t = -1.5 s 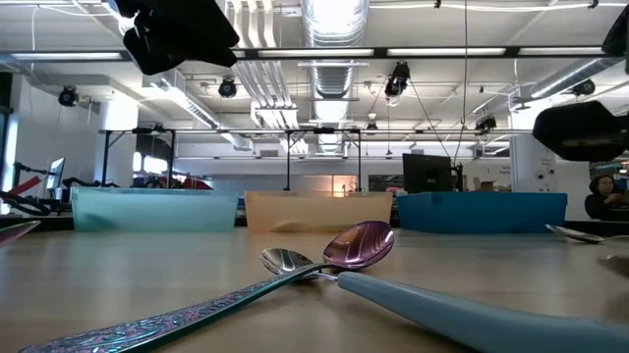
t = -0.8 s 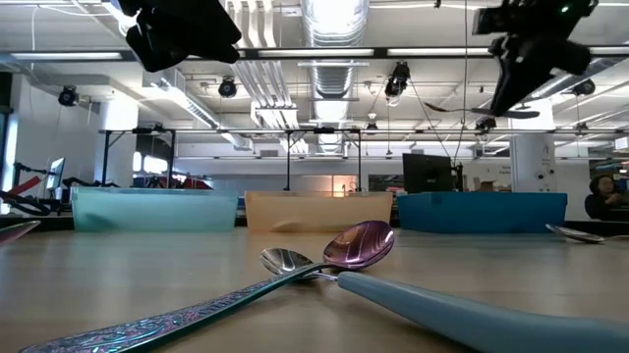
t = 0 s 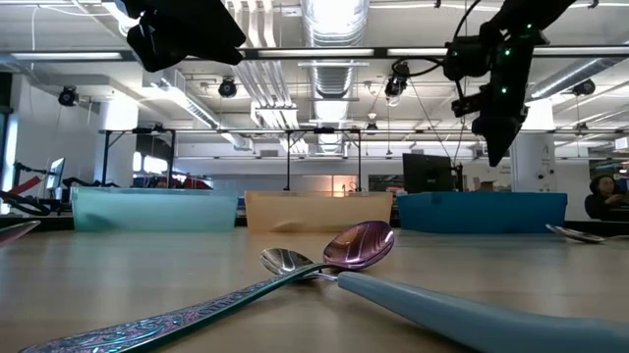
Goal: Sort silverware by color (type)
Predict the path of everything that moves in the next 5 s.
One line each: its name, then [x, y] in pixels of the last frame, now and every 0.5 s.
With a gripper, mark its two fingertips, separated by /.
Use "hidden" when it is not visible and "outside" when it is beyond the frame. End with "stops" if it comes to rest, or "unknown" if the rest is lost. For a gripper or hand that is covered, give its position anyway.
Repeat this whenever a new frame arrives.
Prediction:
teal-handled spoon: [611, 236] [611, 236] [611, 236] [611, 236] [611, 236] [602, 236] [491, 139] [377, 42] [355, 46] [339, 29] [339, 27]
robot's left gripper: [238, 58]/[239, 43] [237, 59]/[238, 44] [228, 62]/[229, 48] [227, 65]/[227, 51] [227, 65]/[227, 51] [230, 61]/[230, 46] [285, 79]/[290, 64] [341, 23]/[351, 9] [339, 24]/[350, 5] [331, 31]/[343, 15] [337, 27]/[342, 20]
robot's right gripper: [492, 161]/[495, 157] [488, 166]/[492, 168] [559, 189]/[562, 189] [627, 200]/outside outside outside [463, 148]/[464, 150] [363, 6]/[361, 10] [330, 14]/[329, 17] outside outside

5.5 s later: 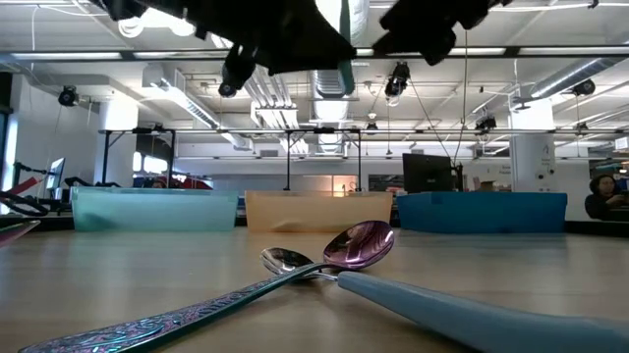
teal-handled spoon: [345, 44] [327, 105] [311, 146] [309, 197] [313, 225] stops
iridescent purple spoon: [234, 298] [234, 298] [234, 298] [234, 298] [234, 298] [234, 298] [234, 298] [240, 283] [257, 259] [314, 194] [328, 133]
light blue-handled spoon: [452, 312] [452, 312] [452, 312] [452, 312] [452, 312] [452, 312] [452, 312] [460, 289] [457, 276] [409, 302] [389, 313]
robot's left gripper: [342, 60]/[348, 55] [331, 135]/[335, 134] [291, 173]/[295, 174] [279, 177]/[291, 180] [299, 161]/[309, 162] [264, 67]/[272, 48] [240, 34]/[247, 7] [234, 30]/[238, 2] [227, 31]/[230, 3] [222, 34]/[225, 6] [217, 70]/[216, 45]
robot's right gripper: [379, 26]/[373, 48] [435, 105]/[432, 117] [451, 121]/[448, 129] [461, 131]/[458, 136] [451, 127]/[446, 132] [411, 166]/[398, 169] [379, 208]/[359, 209] [328, 254]/[305, 246] [337, 296]/[321, 289] [350, 263]/[348, 263] [348, 118]/[348, 119]

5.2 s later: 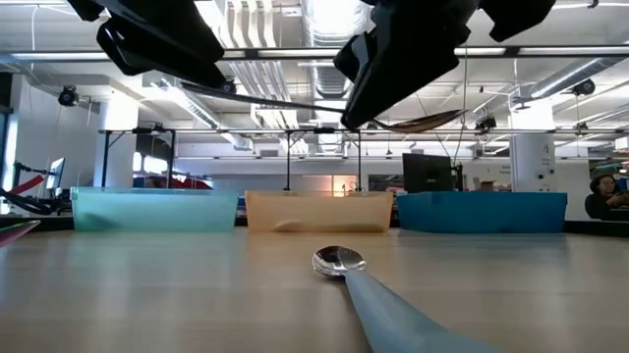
iridescent purple spoon: [322, 109] [311, 91] [313, 96] [310, 99] [282, 124] [228, 140] [169, 165] [157, 222] stops
robot's left gripper: [217, 81]/[214, 57] [246, 100]/[248, 82] [239, 93]/[239, 90] [239, 97]/[239, 97] [236, 117]/[236, 117] [187, 128]/[187, 128] [137, 162]/[137, 162] [141, 162]/[145, 165] [219, 125]/[225, 120] [247, 51]/[250, 34] [251, 21]/outside
robot's right gripper: [350, 125]/[350, 125] [333, 107]/[333, 107] [332, 103]/[332, 103] [328, 90]/[327, 91] [377, 69]/[365, 79] [481, 141]/[469, 143] [528, 164]/[516, 165] [548, 161]/[534, 161] outside outside outside

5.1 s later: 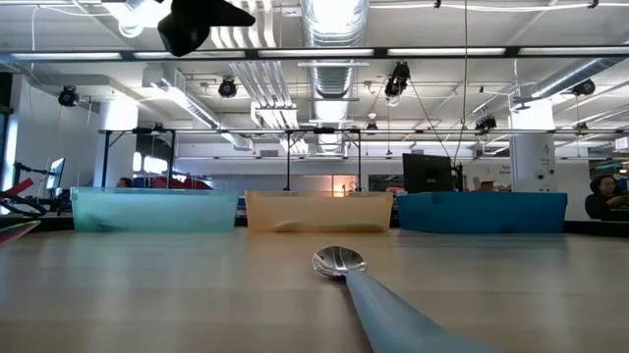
robot's right gripper: outside outside outside outside outside outside outside outside outside outside [470, 68]/[470, 67]

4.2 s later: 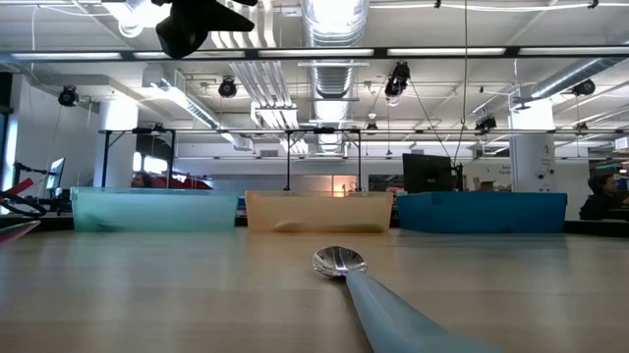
robot's left gripper: [251, 25]/[253, 4] [250, 27]/[252, 7] [251, 27]/[252, 7] [252, 30]/[254, 12] [251, 31]/[253, 13] [246, 38]/[248, 21] [247, 49]/[248, 30] [185, 89]/[181, 64] outside outside outside
robot's right gripper: outside outside [472, 90]/[473, 89] [458, 146]/[458, 146] [462, 162]/[464, 160] [469, 158]/[469, 161] [540, 139]/[532, 143] outside outside outside outside

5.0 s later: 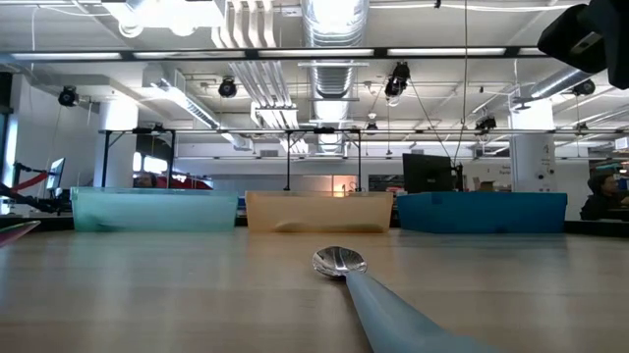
green-handled spoon: hidden hidden hidden hidden hidden hidden hidden [335, 17] [337, 69] [341, 144] [331, 196]
robot's right gripper: outside outside outside/[622, 63] outside outside outside outside [324, 5]/[325, 9] [334, 92]/[335, 92] [350, 177]/[351, 177] [341, 179]/[348, 179]

